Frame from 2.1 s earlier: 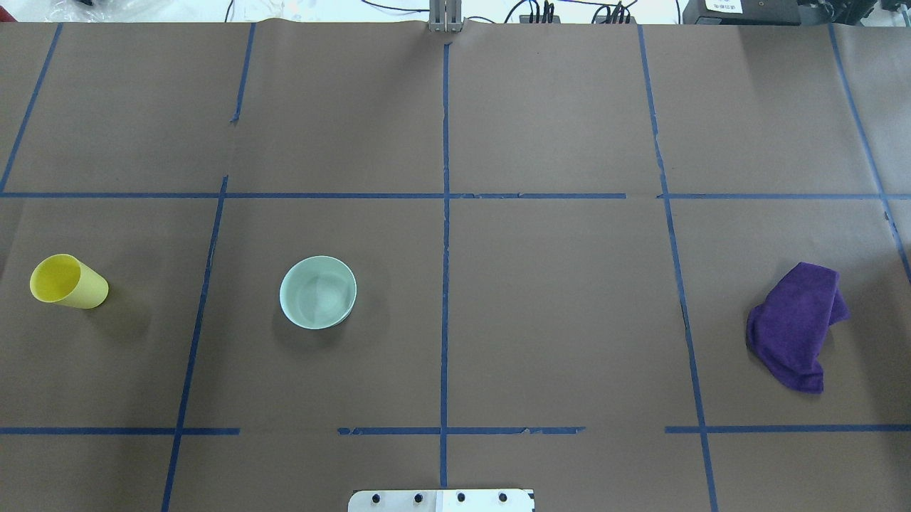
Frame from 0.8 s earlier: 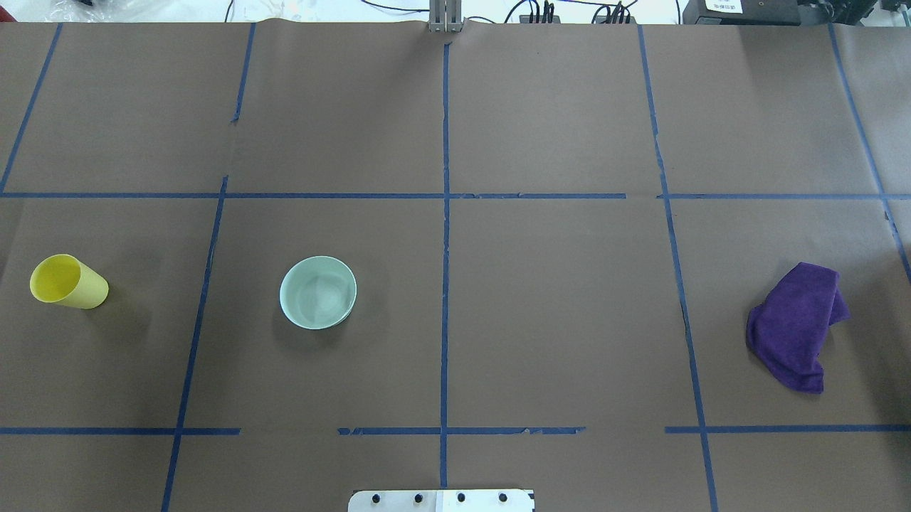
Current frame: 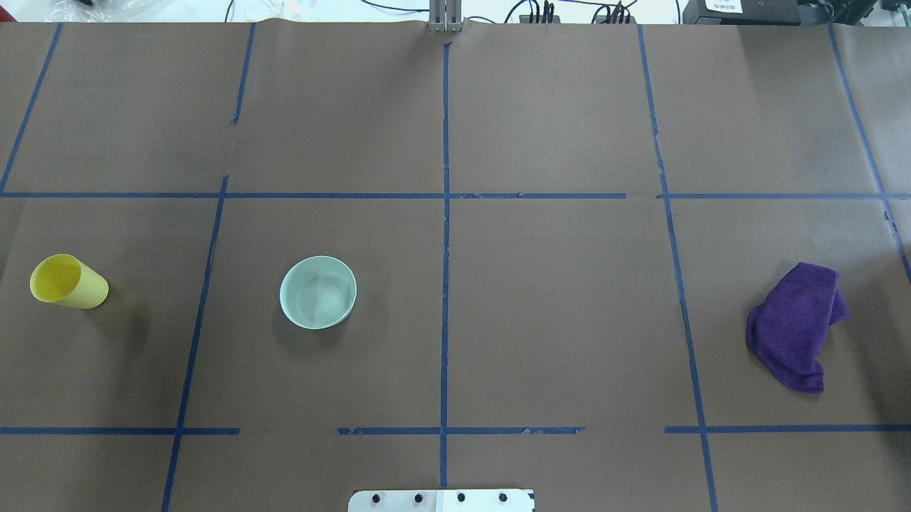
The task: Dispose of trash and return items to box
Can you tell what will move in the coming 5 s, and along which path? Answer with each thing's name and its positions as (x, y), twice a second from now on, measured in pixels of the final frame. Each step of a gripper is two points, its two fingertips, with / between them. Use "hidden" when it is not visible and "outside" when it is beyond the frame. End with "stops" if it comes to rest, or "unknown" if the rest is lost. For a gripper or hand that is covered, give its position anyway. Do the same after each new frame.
yellow cup: (68, 282) (68, 282) (68, 282) (69, 281) (64, 279) (10, 277) hidden hidden hidden hidden hidden
left gripper: outside outside (39, 242)/(39, 250) (61, 263)/(61, 271) (57, 272)/(55, 279) outside outside outside outside outside outside

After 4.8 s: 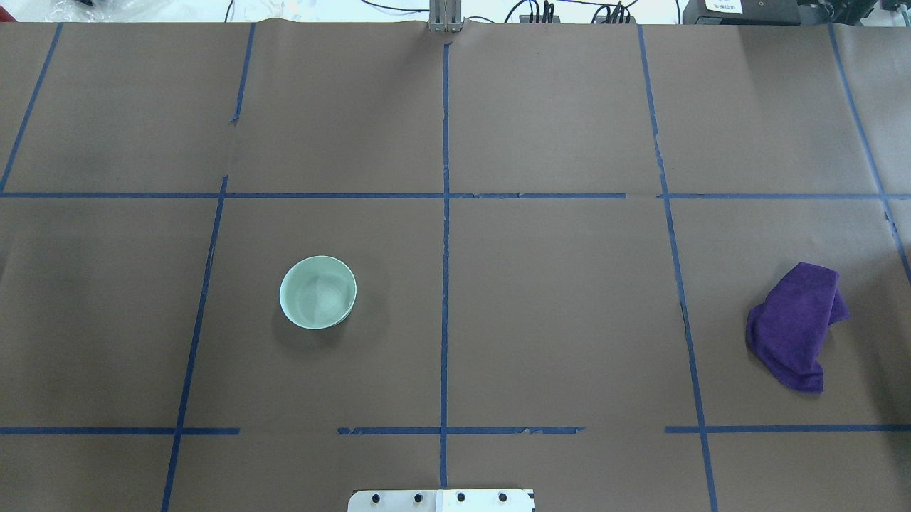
pale green bowl: (317, 292) (317, 292) (317, 292) (317, 292) (317, 292) (332, 286) (315, 271) (230, 226) (85, 189) hidden hidden
left gripper: outside outside (169, 201)/(168, 209) (287, 239)/(285, 249) (327, 263)/(325, 274) (323, 270)/(320, 279) (296, 258)/(293, 267) (203, 210)/(200, 220) (54, 172)/(50, 181) outside outside

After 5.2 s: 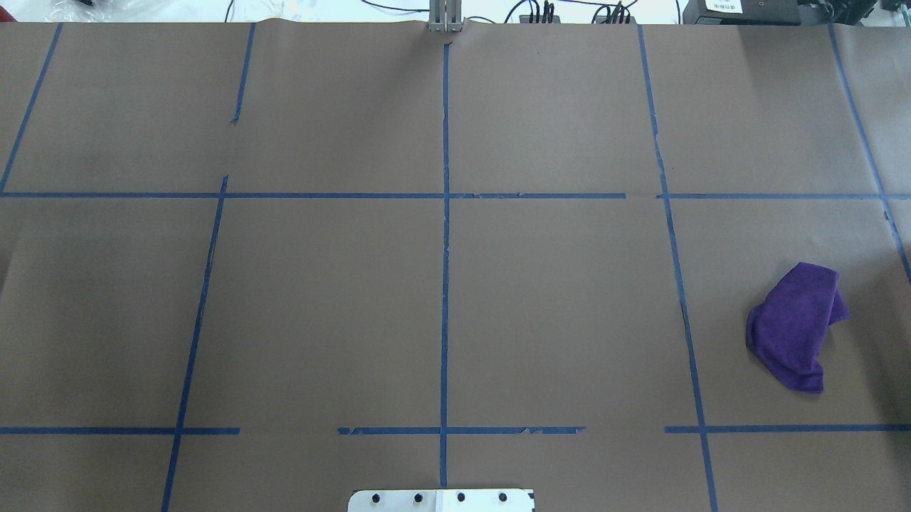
right gripper: outside outside outside (856, 206)/(857, 215) (832, 241)/(835, 250) (800, 290)/(804, 299) (792, 305)/(799, 316) (799, 303)/(806, 313) (810, 297)/(814, 305) outside outside

